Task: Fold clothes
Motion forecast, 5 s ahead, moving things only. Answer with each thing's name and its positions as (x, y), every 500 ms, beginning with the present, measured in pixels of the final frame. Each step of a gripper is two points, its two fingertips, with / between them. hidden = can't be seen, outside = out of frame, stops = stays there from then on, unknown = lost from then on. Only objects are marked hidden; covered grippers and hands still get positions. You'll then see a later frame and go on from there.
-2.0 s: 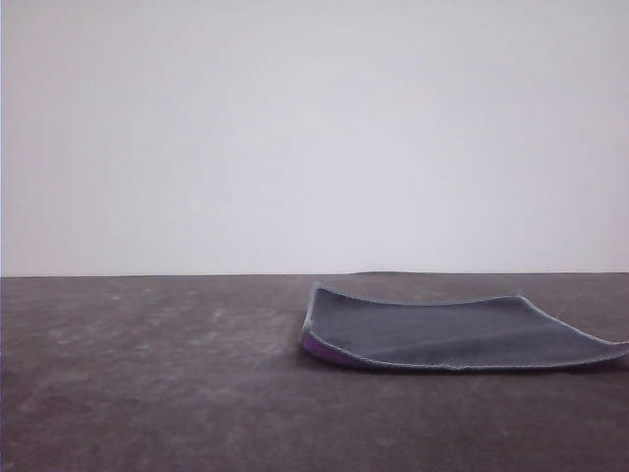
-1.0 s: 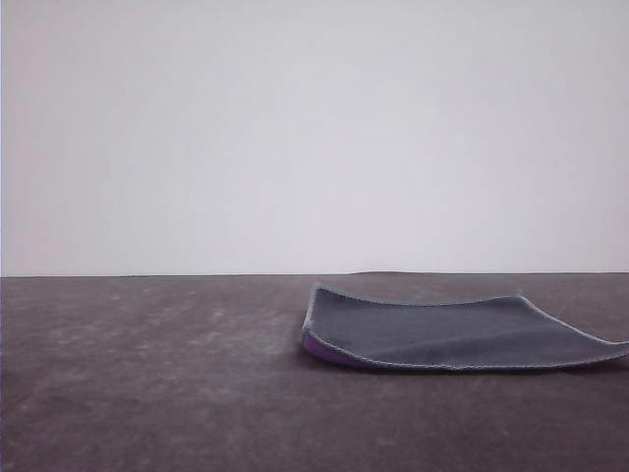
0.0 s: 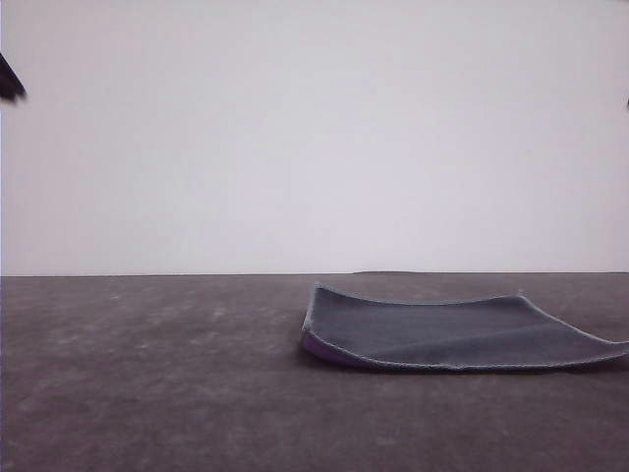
purple and grey cloth: (452, 332) (452, 332) (452, 332) (452, 332) (452, 332) (452, 332) (452, 331) (452, 328) (450, 321) (454, 323) (470, 325)
robot's left gripper: (14, 91)/(17, 90) (37, 176)/(72, 159) (154, 198)/(178, 170) (284, 242)/(305, 217) (309, 296)/(330, 272) (329, 300)/(351, 276) (339, 293)/(339, 293) (356, 283)/(356, 282) (364, 276)/(364, 275) (344, 293)/(346, 289) (330, 308)/(341, 283)
robot's right gripper: outside (586, 146)/outside (569, 191)/(625, 206) (515, 224)/(558, 250) (497, 273)/(538, 301) (484, 278)/(518, 307) (500, 294)/(501, 295) (506, 287)/(506, 287) (540, 294)/(540, 295) (559, 284)/(560, 285) (571, 273)/(578, 281)

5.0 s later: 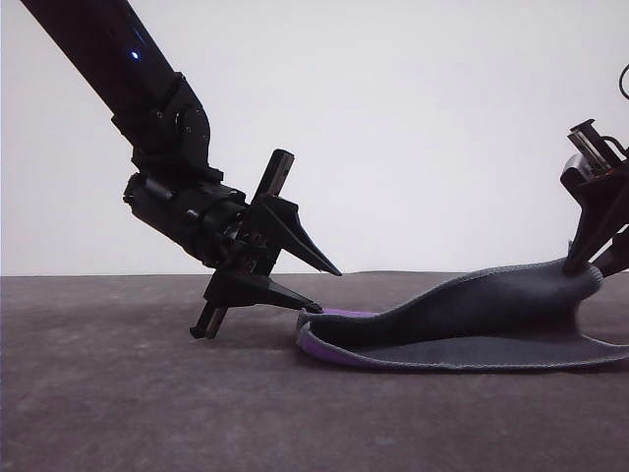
purple and grey cloth: (470, 325) (465, 332) (460, 338) (460, 338) (460, 338) (460, 338) (468, 337) (422, 330) (375, 324) (376, 328) (370, 327)
robot's left gripper: (330, 308)/(341, 283) (315, 315)/(335, 272) (296, 254)/(315, 213) (175, 141)/(200, 128) (131, 73)/(157, 60) (91, 77)/(117, 67) stops
robot's right gripper: (571, 273)/(578, 281) (572, 260)/(623, 310) (607, 163)/outside outside (593, 272)/outside (561, 307)/(592, 340) (561, 329)/(564, 331) (470, 300)/(470, 301) (334, 270)/(334, 270) (330, 274)/(342, 292) (327, 232)/(351, 282)

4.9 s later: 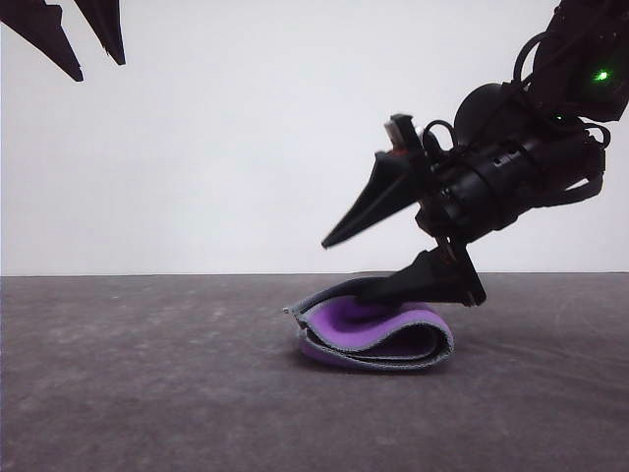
robot's left gripper: (90, 78)/(117, 67) (90, 78)/(117, 67) (83, 84)/(111, 73) (35, 164)/(67, 149) (64, 172)/(65, 172) (67, 171)/(68, 171) (63, 86)/(63, 86) outside outside stops
robot's right gripper: (326, 250)/(350, 295) (359, 118)/(379, 167) (504, 107)/(541, 124) (589, 149)/outside (604, 156)/(605, 156) (601, 154)/(602, 154) (601, 153)/(602, 154) (601, 153)/(602, 154) (601, 153)/(602, 154) (601, 153)/(602, 154) (614, 76)/(614, 76)

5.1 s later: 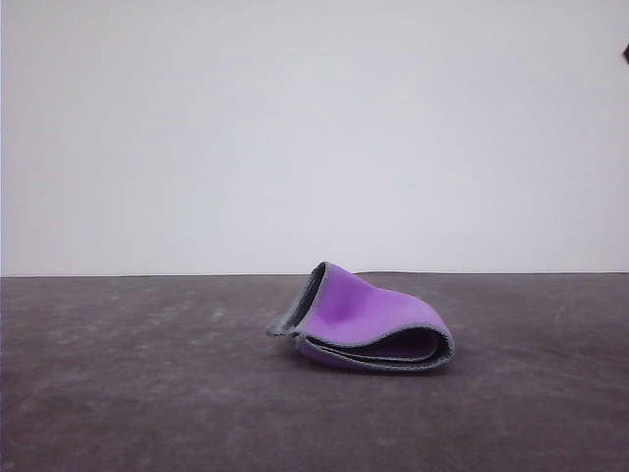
robot's right gripper: (625, 55)/(626, 55) outside outside outside outside outside stops

